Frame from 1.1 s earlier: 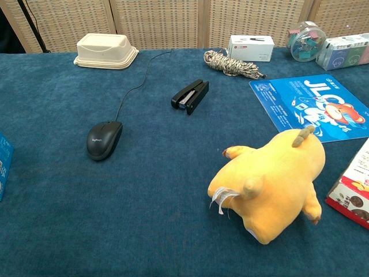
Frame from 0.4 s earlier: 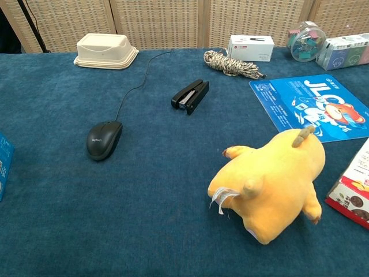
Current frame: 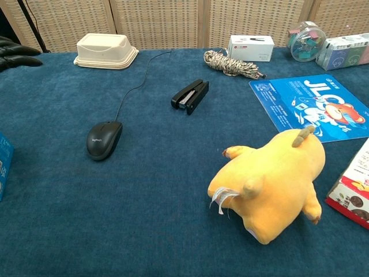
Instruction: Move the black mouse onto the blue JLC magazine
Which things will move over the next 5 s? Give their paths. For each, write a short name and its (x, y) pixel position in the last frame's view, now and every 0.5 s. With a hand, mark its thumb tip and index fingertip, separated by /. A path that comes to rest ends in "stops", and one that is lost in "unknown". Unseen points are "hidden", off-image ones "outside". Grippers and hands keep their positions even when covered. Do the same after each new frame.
black wired mouse: (104, 140) (104, 140) (104, 140) (115, 133) (153, 119) (200, 128) (204, 131) (208, 138) stops
left robot hand: (0, 95)/(43, 63) (51, 143)/(109, 110) (85, 146)/(135, 127) (100, 139)/(134, 129) (139, 127)/(173, 113) (187, 134)/(221, 122) (186, 133)/(224, 114) (178, 130)/(228, 91) outside outside outside
right robot hand: outside outside outside outside outside outside outside outside outside (318, 96)/(263, 28) (265, 112)/(207, 58)

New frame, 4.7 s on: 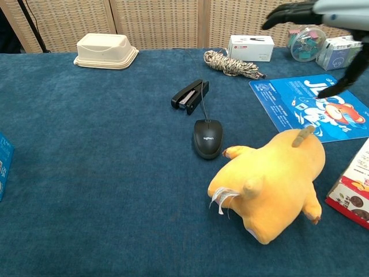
black wired mouse: (208, 138) (208, 138) (208, 138) (210, 138) (223, 138) (228, 125) (270, 93) (301, 93) (321, 100) (314, 102) (307, 99)
right robot hand: (318, 96)/(263, 28) (238, 119)/(179, 73) (241, 140)/(183, 114) (243, 146)/(191, 130) (247, 148)/(206, 139) (245, 138)/(212, 130) (286, 104)/(256, 97) (320, 103)/(289, 97) (341, 110)/(309, 105) (334, 112)/(300, 107) (333, 108)/(281, 99)

